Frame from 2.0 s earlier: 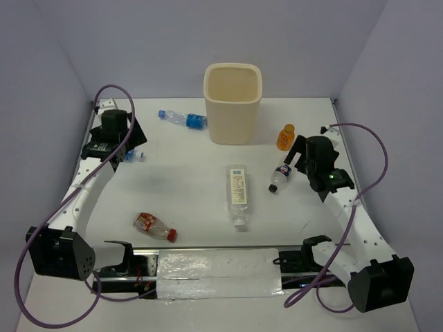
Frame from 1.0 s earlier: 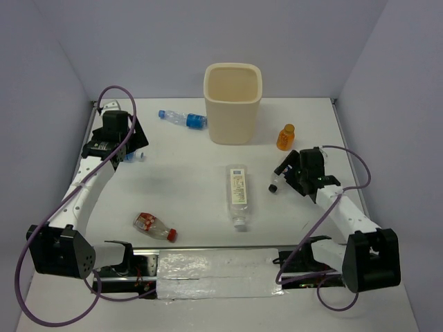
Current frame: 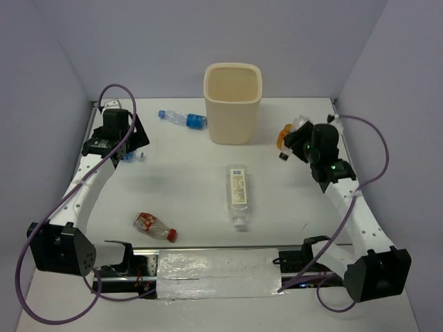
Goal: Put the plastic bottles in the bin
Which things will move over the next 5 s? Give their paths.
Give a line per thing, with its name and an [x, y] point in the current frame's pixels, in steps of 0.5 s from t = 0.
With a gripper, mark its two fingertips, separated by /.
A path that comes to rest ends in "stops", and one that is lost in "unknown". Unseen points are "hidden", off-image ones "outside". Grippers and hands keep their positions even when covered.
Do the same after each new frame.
small bottle with black cap: [293, 136] [266, 56] [237, 91] hidden hidden hidden hidden hidden hidden hidden hidden
blue-label bottle with white cap: [122, 152] [122, 152] [122, 152] [122, 152] [122, 152] [125, 142] [146, 89] [204, 35] [231, 71] [230, 98] [229, 108]
robot's left gripper: [120, 147]/[143, 138] [120, 154]/[142, 145] [104, 162]/[123, 147] [105, 162]/[120, 145] [119, 158]/[129, 140] [122, 157]/[129, 143] [145, 101]/[159, 93] [201, 47]/[217, 45] [225, 83]/[240, 82] [226, 82]/[247, 84] [178, 58]/[205, 58]
robot's right gripper: [285, 138]/[295, 147] [257, 52]/[270, 61] [231, 63]/[252, 74] [250, 103]/[274, 110] [267, 147]/[290, 154] [265, 151]/[287, 159] [265, 150]/[288, 158] [276, 150]/[298, 158] [278, 170]/[300, 179] [258, 181]/[281, 186] [233, 187]/[257, 187]

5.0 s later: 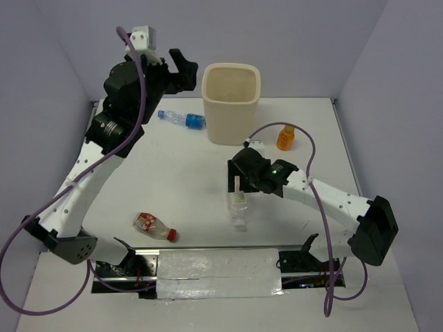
large clear bottle with pale label: [238, 196] [238, 196] [237, 195] [239, 180] [243, 95] [240, 53] hidden [224, 95] stops
red-label bottle with red cap: [154, 227] [154, 227] [154, 227] [154, 227] [154, 227] [154, 227] [154, 227] [154, 227] [154, 227] [154, 224] [153, 190]
robot's left gripper: [168, 65]/[196, 64] [144, 106]/[171, 102] [141, 108]/[168, 103] [137, 111]/[163, 105] [128, 141]/[151, 131] [128, 164]/[149, 151] [120, 202]/[139, 184] [132, 225]/[149, 206] [138, 231]/[155, 212] [144, 232]/[160, 216] [145, 193]/[160, 181]
robot's right gripper: [232, 186]/[256, 185] [226, 189]/[249, 187] [224, 190]/[246, 188] [229, 182]/[249, 179] [233, 90]/[257, 92] [229, 42]/[251, 47] [221, 54]/[248, 58] [235, 47]/[266, 52] [232, 73]/[261, 75] [238, 77]/[267, 78] [253, 80]/[284, 84]

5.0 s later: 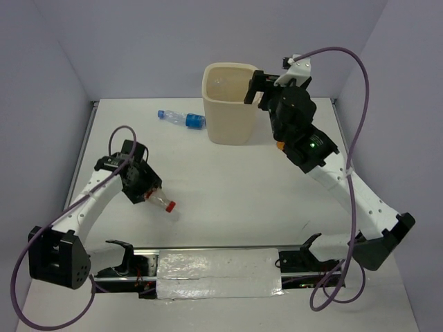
red-label bottle with red cap: [153, 195] [172, 100] [220, 52] [241, 78] hidden hidden hidden hidden hidden hidden hidden
small orange bottle: [286, 138] [286, 138] [286, 138] [286, 138] [286, 138] [286, 138] [286, 138] [286, 138] [286, 138] [289, 122] [284, 65]
robot's left gripper: [145, 199]/[159, 186] [161, 84]/[177, 75] [210, 48]/[225, 44] [229, 75]/[246, 72] [223, 69]/[244, 68] [177, 78]/[203, 79] [157, 99]/[184, 98] [154, 108]/[181, 107] [151, 110]/[178, 109] [149, 113]/[176, 112] [119, 121]/[143, 109]
robot's right gripper: [251, 80]/[282, 83] [286, 95]/[317, 103] [281, 158]/[306, 167] [303, 167]/[326, 180] [291, 157]/[317, 168] [274, 140]/[297, 147] [278, 129]/[301, 136] [278, 126]/[298, 132] [281, 128]/[297, 133] [287, 125]/[297, 128] [289, 56]/[302, 61]

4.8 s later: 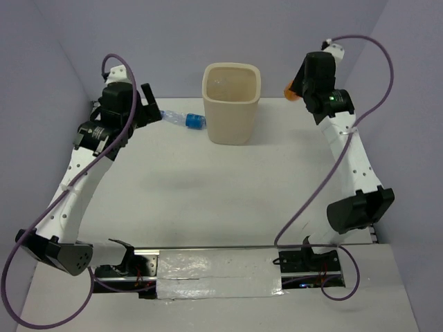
small orange bottle: [296, 89] [264, 56] [242, 86] [244, 102] [243, 104] [242, 104] [242, 104] [242, 104] [242, 104] [242, 104] hidden
blue-label bottle with blue cap: [184, 120] [184, 120] [184, 120] [184, 120] [184, 120] [184, 120] [183, 119] [175, 111] [187, 51] [232, 54] [241, 79]
robot's left gripper: [129, 115]/[156, 108] [128, 130]/[150, 117] [129, 135]/[149, 121] [148, 112]/[164, 97] [169, 122]/[178, 104] [181, 125]/[186, 107] [186, 125]/[189, 110] [177, 122]/[180, 113] [156, 44]/[165, 36] [224, 61]/[234, 59] [227, 75]/[247, 74]
robot's right gripper: [297, 82]/[308, 87] [260, 41]/[273, 46] [235, 70]/[257, 74] [233, 81]/[260, 84] [261, 96]/[290, 102] [265, 112]/[293, 118] [266, 118]/[294, 124] [266, 119]/[294, 125] [273, 123]/[301, 130] [288, 130]/[315, 139] [287, 134]/[315, 144]

